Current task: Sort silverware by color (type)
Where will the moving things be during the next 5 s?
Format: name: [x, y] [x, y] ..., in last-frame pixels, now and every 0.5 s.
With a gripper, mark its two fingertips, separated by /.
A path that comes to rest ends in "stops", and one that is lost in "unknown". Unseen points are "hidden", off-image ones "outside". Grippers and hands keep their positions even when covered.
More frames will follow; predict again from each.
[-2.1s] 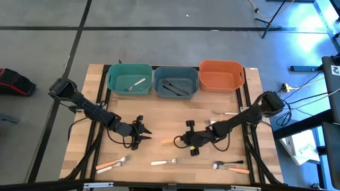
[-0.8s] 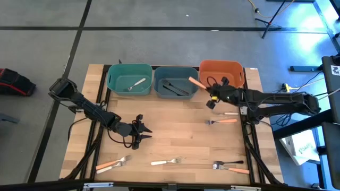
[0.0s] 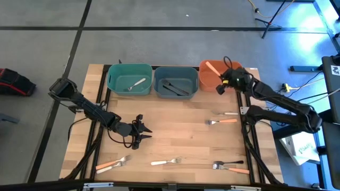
orange-handled fork: [218, 74] [223, 73] [219, 76] [216, 79] [215, 82] stops
robot's left gripper: [152, 133]/[152, 137] [153, 132]/[152, 136] [153, 132]/[152, 136] [153, 132]/[152, 136] [153, 130]/[153, 134] [153, 130]/[153, 133] [145, 126]/[145, 130] [124, 124]/[124, 127] [118, 126]/[118, 129] [118, 125]/[119, 128] [120, 126]/[120, 127]
robot's right gripper: [220, 76]/[220, 76] [224, 75]/[224, 75] [219, 77]/[219, 77] [217, 79]/[217, 79] [216, 76]/[220, 74] [214, 88]/[217, 84] [202, 106]/[204, 101] [198, 111]/[200, 106] stops

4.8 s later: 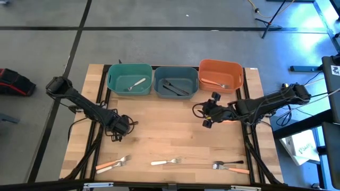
black fork: [126, 125] [137, 122] [148, 124] [155, 125] [161, 124] [175, 114] [190, 103] [189, 83] [184, 83] [180, 85] [176, 87]
robot's left gripper: [119, 127]/[119, 127] [131, 124]/[131, 125] [149, 124]/[149, 124] [159, 126]/[159, 126] [162, 126]/[162, 127] [162, 127]/[161, 129] [150, 121]/[150, 126] stops
robot's right gripper: [198, 110]/[200, 105] [192, 114]/[193, 109] [177, 122]/[177, 116] [164, 129]/[164, 122] [162, 132]/[161, 127] [162, 128]/[162, 128] [173, 98]/[173, 98] [179, 79]/[179, 79] [181, 75]/[181, 75] [178, 75]/[181, 73] [176, 74]/[180, 69]

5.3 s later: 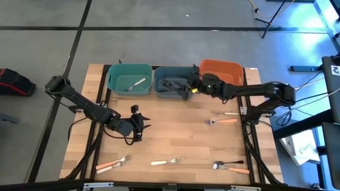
white-handled fork: [166, 162] [166, 162] [166, 162] [166, 162] [166, 162] [167, 161] [167, 160] [167, 160] [167, 158] [160, 148] [154, 134]
robot's left gripper: [151, 120]/[151, 125] [152, 124]/[152, 129] [159, 142]/[158, 146] [163, 156]/[162, 161] [162, 161]/[160, 165] [161, 159]/[161, 160] [161, 157]/[160, 158] [161, 156]/[159, 160] [161, 155]/[160, 156] [155, 146]/[154, 148] [147, 133]/[146, 136]
robot's right gripper: [174, 83]/[177, 77] [180, 127]/[180, 120] [182, 136]/[181, 129] [180, 138]/[180, 131] [177, 139]/[178, 132] [177, 139]/[177, 132] [177, 139]/[177, 132] [177, 139]/[177, 132] [177, 139]/[177, 132] [176, 139]/[177, 132] [176, 133]/[177, 126]

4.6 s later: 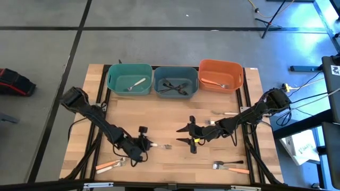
white-handled fork: [158, 145] [152, 132] [145, 109] [134, 94] [129, 82] [129, 82] [130, 84] [129, 87] stops
robot's left gripper: [153, 144]/[153, 146] [146, 131]/[146, 134] [139, 109]/[139, 111] [127, 91]/[128, 94] [123, 83]/[124, 86] [124, 82]/[125, 84] [126, 82]/[127, 84] [126, 81]/[128, 85] [139, 91]/[139, 94] [147, 109]/[146, 113] [147, 113]/[146, 116]
robot's right gripper: [176, 139]/[177, 132] [175, 130]/[177, 124] [173, 120]/[175, 114] [173, 132]/[173, 126] [170, 138]/[170, 132] [170, 138]/[170, 132] [170, 136]/[170, 130] [170, 136]/[170, 130] [175, 130]/[176, 124] [197, 119]/[200, 114] [213, 114]/[217, 110]

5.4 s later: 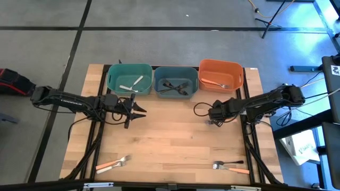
white-handled fork: hidden hidden hidden hidden hidden [170, 117] [160, 120] [157, 121] [155, 121] stops
robot's left gripper: [147, 112]/[146, 116] [147, 112]/[146, 116] [147, 110]/[147, 114] [147, 111]/[146, 114] [147, 110]/[146, 116] [150, 111]/[149, 119] [154, 114]/[153, 121] [155, 117]/[152, 124] [155, 118]/[153, 124] [154, 120]/[153, 121] [153, 121]/[153, 121]
robot's right gripper: [221, 115]/[225, 110] [222, 115]/[225, 110] [221, 113]/[221, 112] [212, 106]/[212, 106] [187, 111]/[187, 111] [167, 117]/[167, 117] [157, 120]/[157, 120] [155, 120]/[155, 120] stops

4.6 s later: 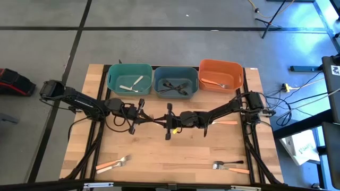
white-handled fork: [154, 120] [154, 121] [147, 101] [135, 86] [131, 84] stops
robot's left gripper: [154, 120]/[154, 121] [153, 122]/[153, 122] [148, 101]/[148, 101] [137, 78]/[137, 78] [136, 78]/[136, 78] [135, 81]/[135, 82] [134, 81]/[135, 83] [143, 82]/[143, 85] [147, 117]/[145, 120] [147, 124]/[145, 127] [147, 122]/[146, 126]
robot's right gripper: [152, 121]/[152, 121] [155, 122]/[155, 119] [164, 131]/[165, 125] [164, 130]/[165, 125] [165, 130]/[165, 125] [165, 130]/[165, 125] [165, 130]/[165, 125] [166, 131]/[166, 125] [180, 126]/[181, 121] [206, 121]/[209, 116] [219, 121]/[221, 118]

